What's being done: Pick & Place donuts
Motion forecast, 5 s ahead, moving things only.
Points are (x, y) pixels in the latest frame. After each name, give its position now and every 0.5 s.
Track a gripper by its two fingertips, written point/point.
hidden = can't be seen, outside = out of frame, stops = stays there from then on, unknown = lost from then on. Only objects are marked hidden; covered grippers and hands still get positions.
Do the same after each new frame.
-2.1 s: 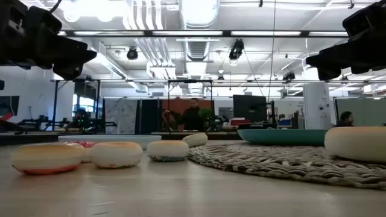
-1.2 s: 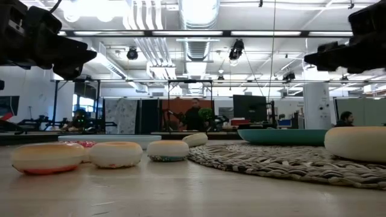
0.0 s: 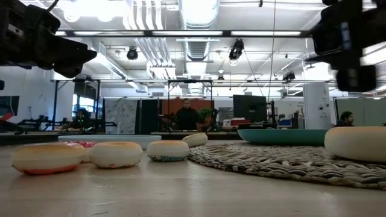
large donut with chocolate icing: (364, 144) (364, 144) (364, 144) (347, 128) (318, 100) (290, 73) (274, 71) (258, 69) (253, 64) (255, 64) (258, 65)
robot's left gripper: (94, 63)/(88, 59) (94, 63)/(88, 58) (94, 63)/(88, 58) (94, 63)/(88, 58) (94, 63)/(88, 57) (95, 61)/(88, 55) (99, 25)/(95, 13) (120, 59)/(121, 50) (178, 53)/(182, 46) (225, 51)/(230, 46) (245, 59)/(251, 55)
robot's right gripper: (307, 43)/(312, 62) outside outside outside (365, 120)/(365, 120) (283, 59)/(283, 59) (268, 84)/(268, 84) (259, 63)/(259, 63) (256, 53)/(256, 53) stops

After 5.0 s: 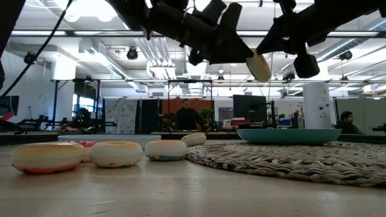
large donut with chocolate icing: (258, 65) (254, 66) (254, 68) (253, 67) (252, 66) (255, 84) (259, 101) (268, 120) (268, 125) stops
robot's left gripper: (245, 59)/(251, 55) (235, 63)/(241, 61) (228, 60)/(237, 58) (233, 59)/(244, 54) (245, 66)/(256, 61) (244, 71)/(246, 70) (253, 101)/(254, 101) (265, 118)/(265, 120) (258, 115)/(257, 124) (232, 113)/(229, 118) (136, 85)/(124, 84)
robot's right gripper: (256, 53)/(256, 53) (256, 54)/(256, 54) (257, 56)/(257, 56) (257, 56)/(257, 56) (255, 54)/(255, 54) (254, 56)/(256, 59) (283, 33)/(292, 49) (287, 32)/(297, 46) (287, 32)/(297, 46) (288, 31)/(298, 45) (294, 39)/(304, 53)

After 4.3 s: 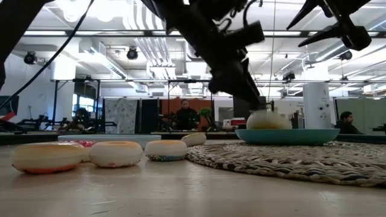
large cream donut with dark icing: hidden hidden hidden hidden hidden hidden (2, 121) (138, 104) (230, 91) (271, 110) (259, 125)
robot's left gripper: (256, 96)/(256, 102) (184, 97)/(179, 98) (28, 71)/outside outside outside outside outside (145, 101)/(145, 101) (233, 89)/(233, 89) (272, 112)/(272, 112) (256, 125)/(256, 127)
robot's right gripper: (287, 31)/(297, 46) (291, 34)/(301, 48) (298, 52)/(308, 66) (285, 64)/(294, 77) (281, 60)/(288, 75) (278, 62)/(285, 77) (278, 63)/(285, 77) (277, 34)/(283, 50) (281, 28)/(287, 43) (314, 52)/(324, 64) (316, 51)/(325, 64)

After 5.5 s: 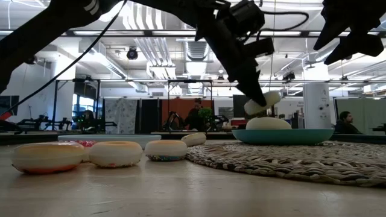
large cream donut with dark icing: (262, 104) (263, 95) (261, 96) (260, 102) (265, 97) (263, 103) (262, 108) (258, 117) (256, 124) stops
robot's left gripper: (261, 104)/(262, 105) (249, 92)/(251, 92) (257, 101)/(257, 102) (259, 102)/(259, 104) (266, 94)/(266, 95) (258, 103)/(258, 106) (254, 109)/(255, 112) (257, 108)/(258, 110) (255, 101)/(256, 102) (185, 83)/(182, 80) (35, 79)/(13, 73)
robot's right gripper: (316, 51)/(325, 64) (316, 51)/(325, 64) (297, 49)/(306, 64) (282, 76)/(285, 82) (274, 81)/(275, 83) (265, 82)/(266, 83) (274, 82)/(275, 83) (262, 94)/(263, 95) (274, 109)/(275, 110) (277, 82)/(278, 84) (276, 68)/(278, 78)

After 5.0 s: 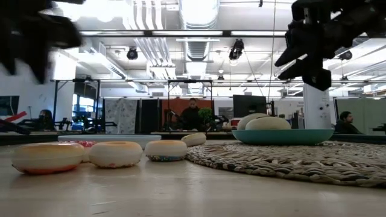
large pink frosted donut: hidden hidden hidden hidden hidden (166, 2) (185, 7) (199, 17) (213, 30) (266, 80) (295, 117)
robot's left gripper: (35, 79)/(13, 73) outside outside outside outside outside outside outside (203, 14)/outside (169, 36)/(173, 24) (150, 46)/(154, 34)
robot's right gripper: (276, 68)/(278, 78) (264, 67)/(269, 81) (260, 65)/(266, 84) (261, 63)/(265, 80) (254, 19)/(244, 34) (224, 10)/(211, 15) (215, 5)/(200, 7) (209, 2)/(199, 3) (213, 18)/(212, 18) (272, 77)/(271, 77) (298, 111)/(299, 115)

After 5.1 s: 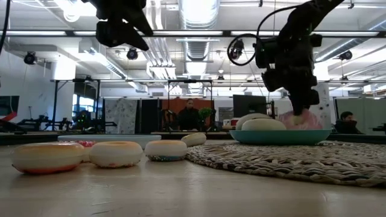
large pink frosted donut: (299, 124) (299, 131) stops
small pink sprinkled donut: (81, 151) (81, 151) (81, 151) (81, 152) (84, 150) (91, 145) (97, 141) stops
robot's left gripper: (147, 47)/(151, 36) (123, 58)/(125, 49) (77, 111)/(63, 109) (65, 140)/(44, 144) (66, 143)/(65, 143) (96, 107)/(96, 107) (95, 123)/(91, 125) (92, 67)/(89, 62) (85, 44)/(84, 37) (86, 37)/(85, 29) (86, 38)/(85, 31)
robot's right gripper: (297, 116)/(299, 120) (288, 106)/(287, 108) (288, 85)/(282, 88) (286, 83)/(282, 87) (285, 83)/(281, 87) (276, 79)/(272, 83) (258, 62)/(247, 69) (215, 96)/(205, 98) (200, 124)/(190, 124) (197, 128)/(190, 126) (196, 139)/(191, 137)

